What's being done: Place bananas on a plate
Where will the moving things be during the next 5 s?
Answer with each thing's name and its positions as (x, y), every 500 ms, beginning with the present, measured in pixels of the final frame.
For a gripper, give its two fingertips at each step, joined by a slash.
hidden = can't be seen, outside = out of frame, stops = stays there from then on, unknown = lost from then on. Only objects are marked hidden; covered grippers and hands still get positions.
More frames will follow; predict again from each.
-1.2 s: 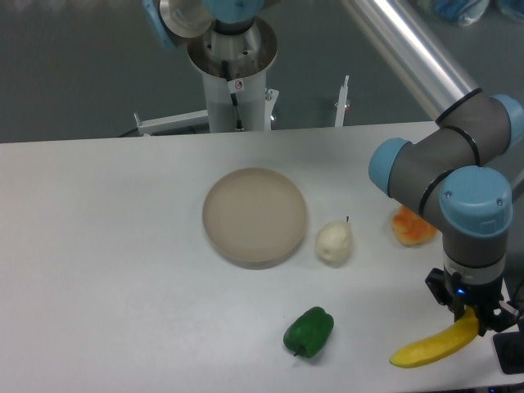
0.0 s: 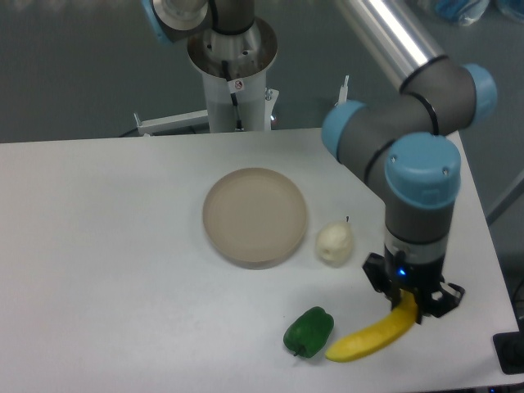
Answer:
yellow banana: (382, 331) (327, 285) (286, 239) (265, 222) (257, 217) (255, 217) (255, 219) (257, 218) stops
gripper: (415, 318)/(404, 313) (349, 265)/(339, 261) (308, 223)/(300, 219) (290, 210)/(282, 205) (279, 208)/(272, 204) (277, 210)/(271, 206) (276, 212)/(270, 207) (279, 212)/(272, 207) (280, 212)/(272, 206) (292, 219)/(265, 200) (334, 226)/(296, 206)

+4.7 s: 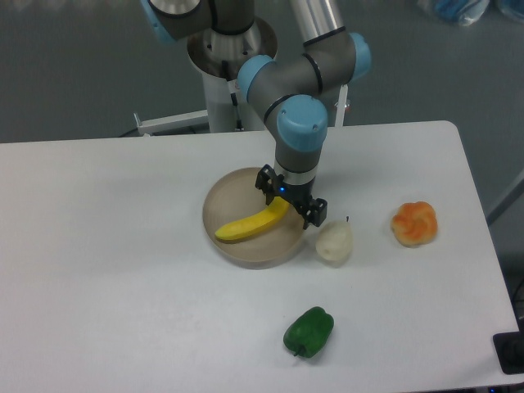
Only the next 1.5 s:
gripper: (302, 224)/(269, 201) (368, 230)/(325, 212) (438, 242)/(390, 223) (481, 238)/(434, 214)

